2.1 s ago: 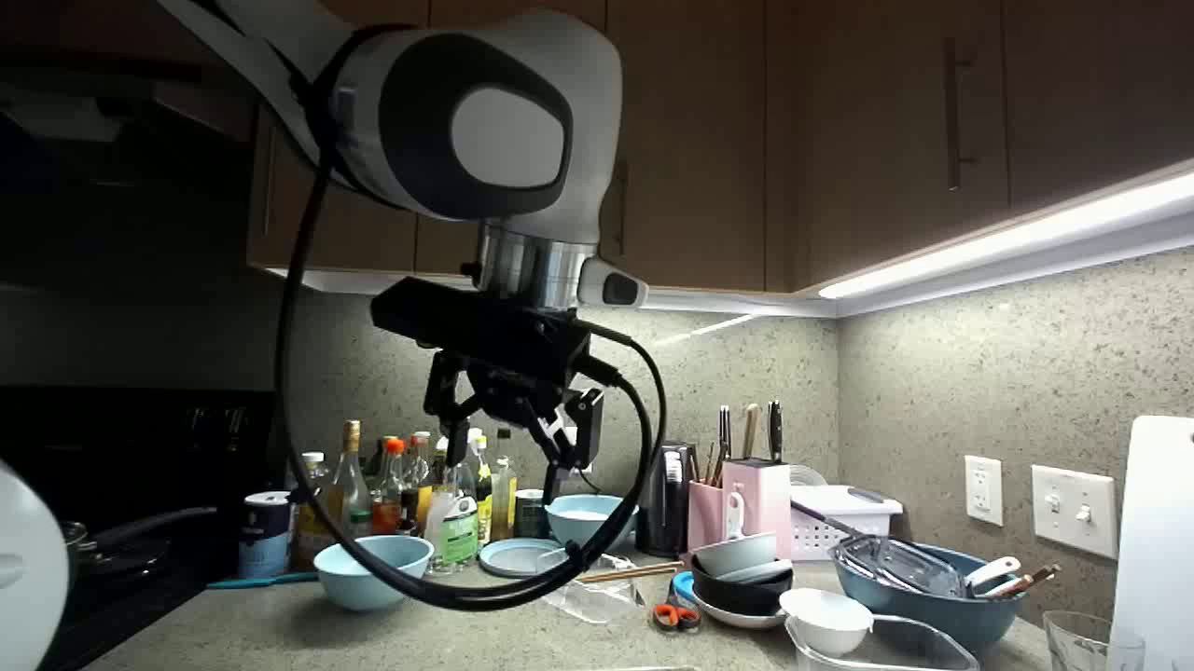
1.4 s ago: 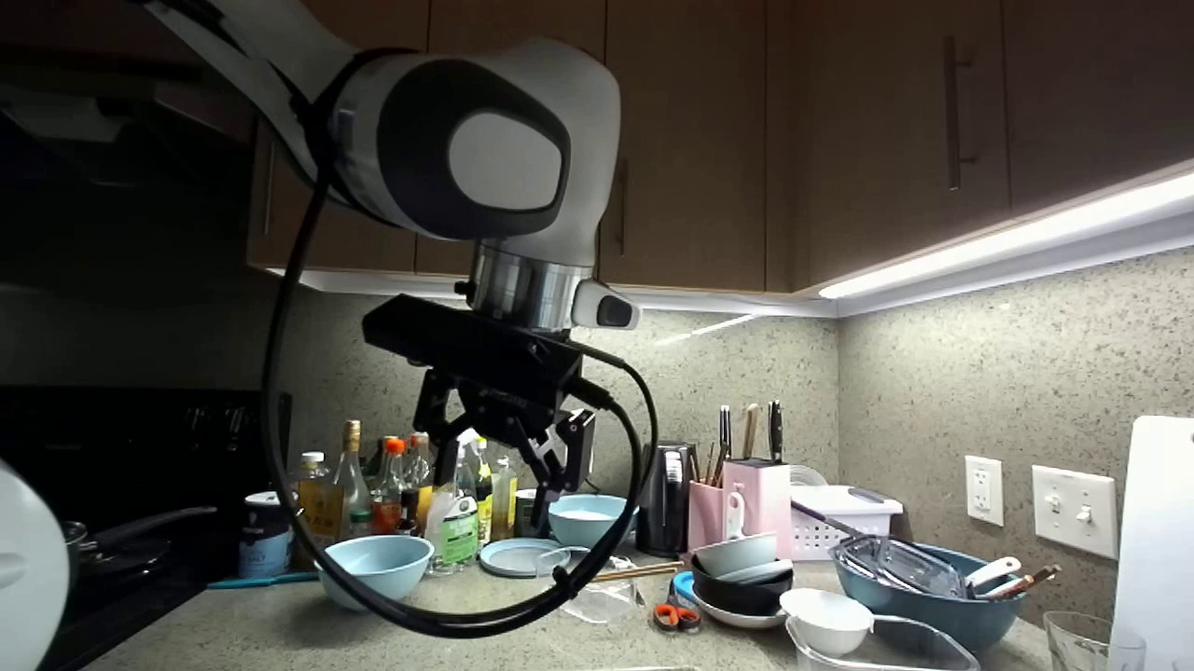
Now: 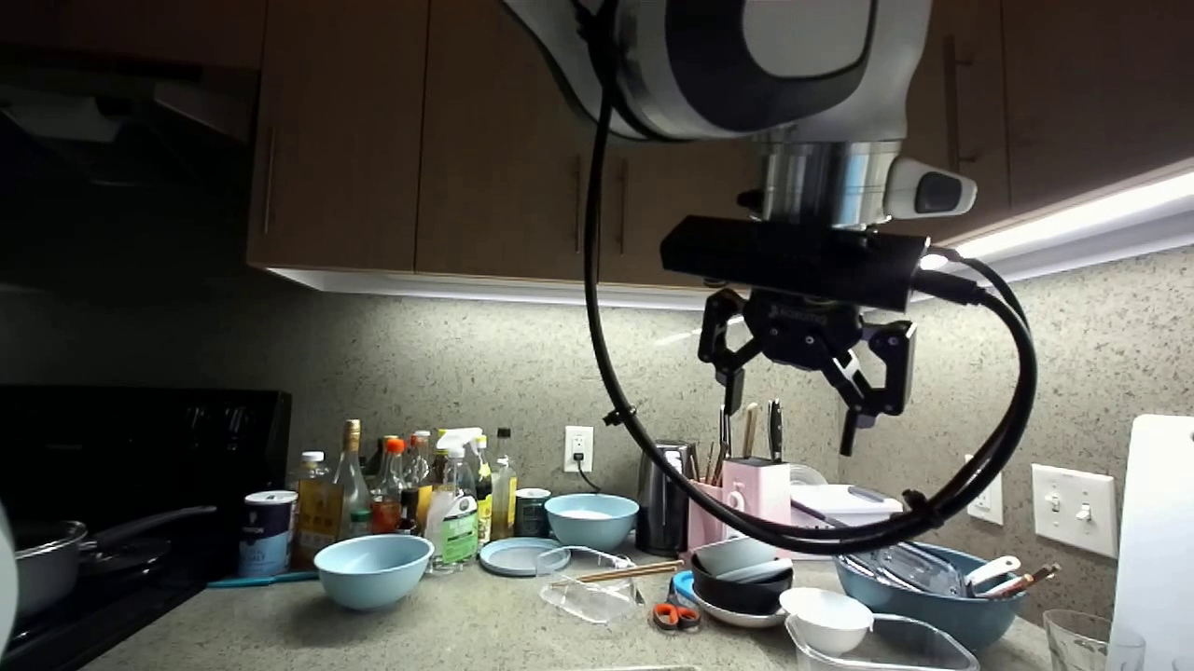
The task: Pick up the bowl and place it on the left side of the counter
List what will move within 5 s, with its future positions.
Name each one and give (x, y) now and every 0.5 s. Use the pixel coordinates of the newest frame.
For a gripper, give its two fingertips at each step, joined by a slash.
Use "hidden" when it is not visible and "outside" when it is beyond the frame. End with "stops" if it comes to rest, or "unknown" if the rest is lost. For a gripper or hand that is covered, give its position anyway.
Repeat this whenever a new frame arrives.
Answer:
clear plastic bowl: (882, 665) (882, 665) (882, 665) (882, 665) (882, 665) (882, 665) (882, 665) (882, 665) (882, 665) (878, 662) (852, 653)
gripper: (841, 451)/(736, 416) (967, 538)/(851, 492) (993, 550)/(874, 505) (980, 582)/(872, 533) (1023, 645)/(914, 599) (1045, 660)/(933, 616) outside/(894, 630) outside/(904, 666) outside outside (957, 669)/(950, 665)

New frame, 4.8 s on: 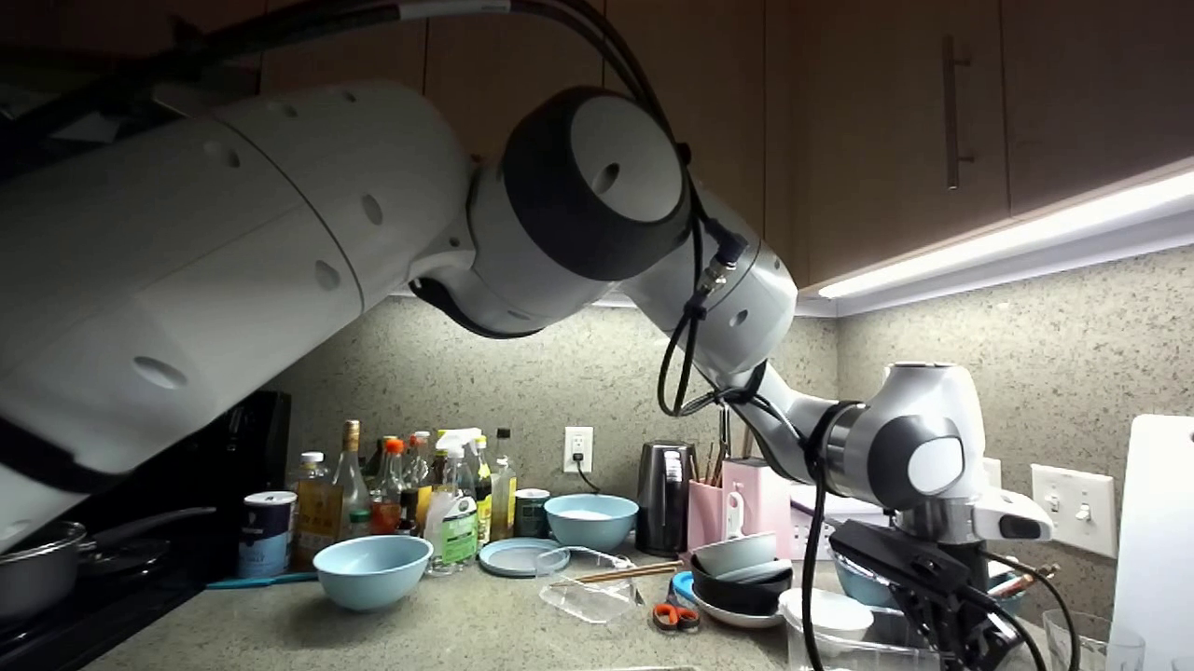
clear plastic bowl: (871, 658) (823, 645) (774, 632) (683, 643) (636, 641) (517, 631) (476, 623) (476, 616) (464, 601) stops
gripper: outside (940, 639)/(933, 635) (863, 621)/(855, 619) (756, 628)/(749, 627) (741, 624)/(734, 624) (577, 606)/(571, 607) (528, 578)/(523, 580) (535, 575)/(530, 577) (512, 559)/(507, 561) (522, 564)/(511, 569) (542, 581)/(508, 596)

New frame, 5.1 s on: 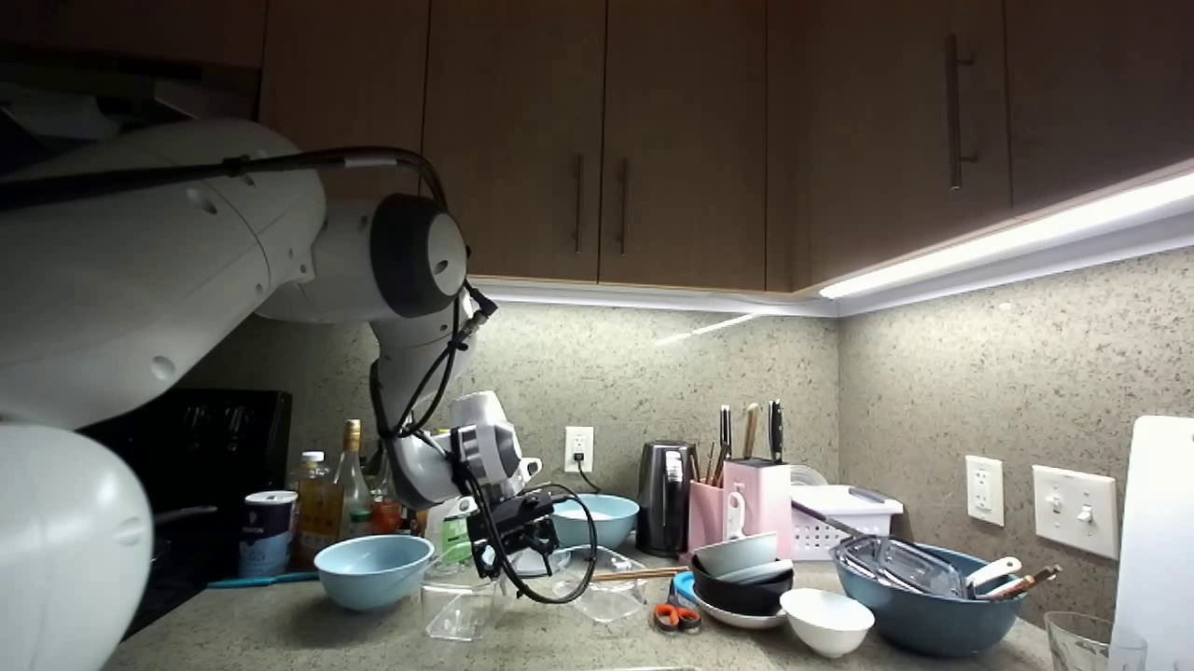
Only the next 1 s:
gripper: (546, 575)/(506, 592) (539, 540)/(494, 561) (524, 495)/(480, 516)

